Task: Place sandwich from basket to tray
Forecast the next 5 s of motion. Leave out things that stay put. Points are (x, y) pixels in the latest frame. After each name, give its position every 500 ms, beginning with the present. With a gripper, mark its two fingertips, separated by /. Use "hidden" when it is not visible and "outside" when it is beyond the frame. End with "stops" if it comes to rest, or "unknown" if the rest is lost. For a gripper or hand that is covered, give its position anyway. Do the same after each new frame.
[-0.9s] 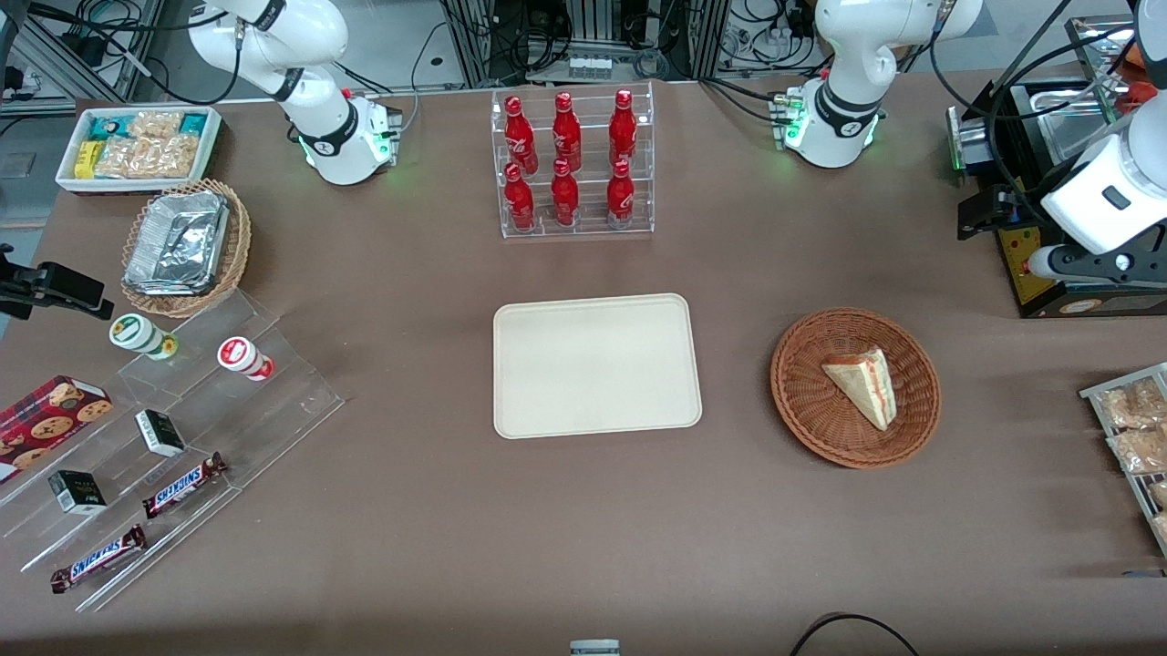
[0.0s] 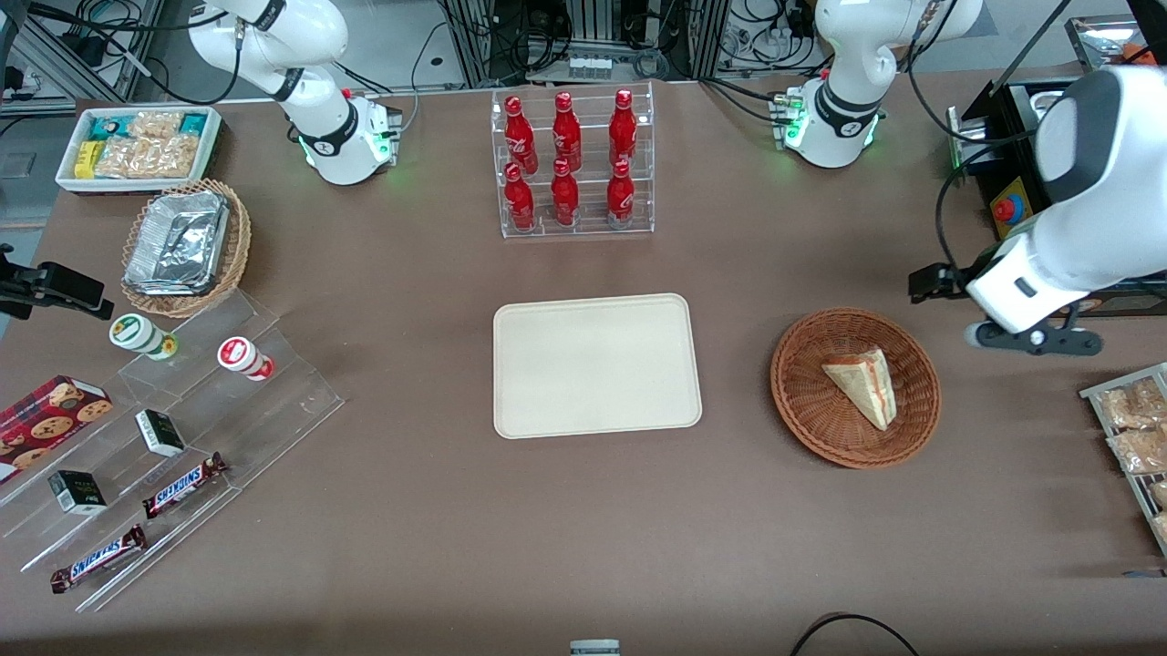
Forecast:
triangular sandwich: (864, 384) (864, 384) (864, 384) (864, 384) (864, 384) (864, 384) (854, 386) (831, 389) (808, 392) (734, 397) (643, 388)
gripper: (916, 297)/(983, 302) (890, 325)/(951, 328) (878, 344)/(931, 327) (867, 362)/(911, 336) (859, 365)/(900, 337) (851, 377)/(889, 349) (850, 381)/(883, 355) (865, 377)/(877, 367) (843, 377)/(850, 372) (727, 375)/(735, 372) (629, 365)/(637, 363)

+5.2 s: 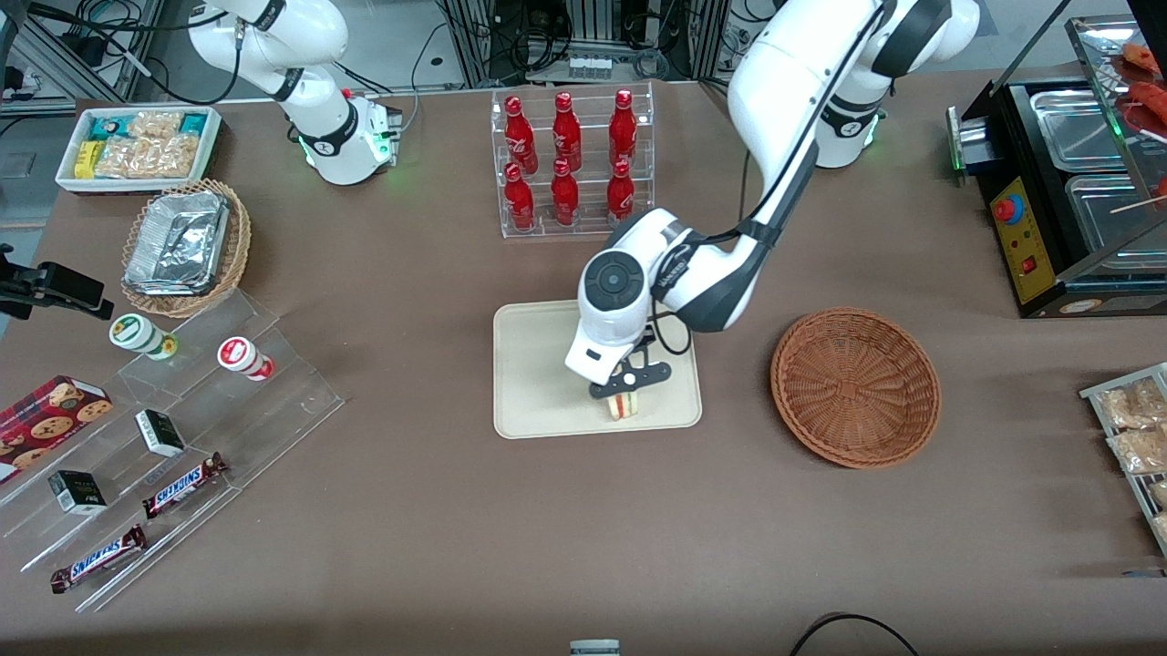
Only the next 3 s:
gripper: (610, 359)/(618, 357) (602, 357)/(610, 354) (595, 358)/(612, 353) (578, 361)/(628, 344) (652, 371)/(711, 358) (795, 368)/(860, 364) (867, 338)/(935, 340)

